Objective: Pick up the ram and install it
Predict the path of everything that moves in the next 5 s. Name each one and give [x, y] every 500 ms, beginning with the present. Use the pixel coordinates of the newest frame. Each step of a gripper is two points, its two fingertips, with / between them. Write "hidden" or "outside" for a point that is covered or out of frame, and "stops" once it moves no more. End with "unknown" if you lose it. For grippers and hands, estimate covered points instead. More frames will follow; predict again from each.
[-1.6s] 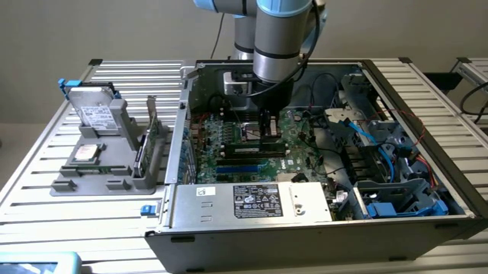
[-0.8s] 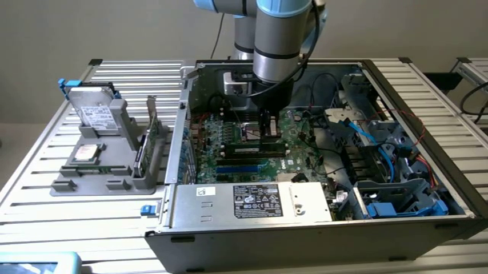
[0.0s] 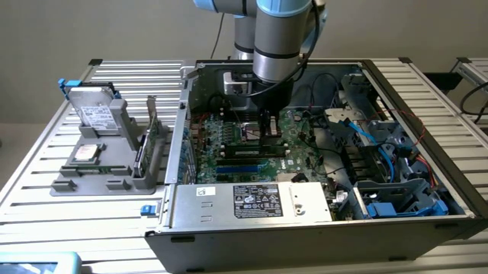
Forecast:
gripper: [263, 146]/[264, 151] [263, 144]/[265, 150] [266, 142]/[267, 147] [269, 140]/[270, 146] stops

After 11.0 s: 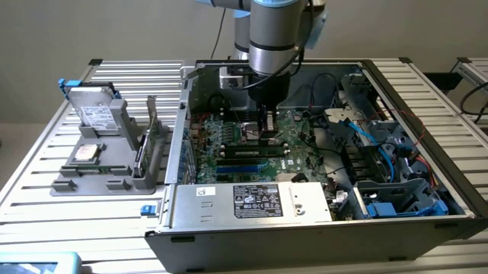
gripper: [262, 145]/[262, 145] [252, 146]/[252, 146] [247, 146]/[247, 147] [247, 148]/[247, 148] [246, 149]/[246, 149] [247, 147]/[247, 147] [251, 144]/[251, 144] [257, 143]/[257, 143] stops

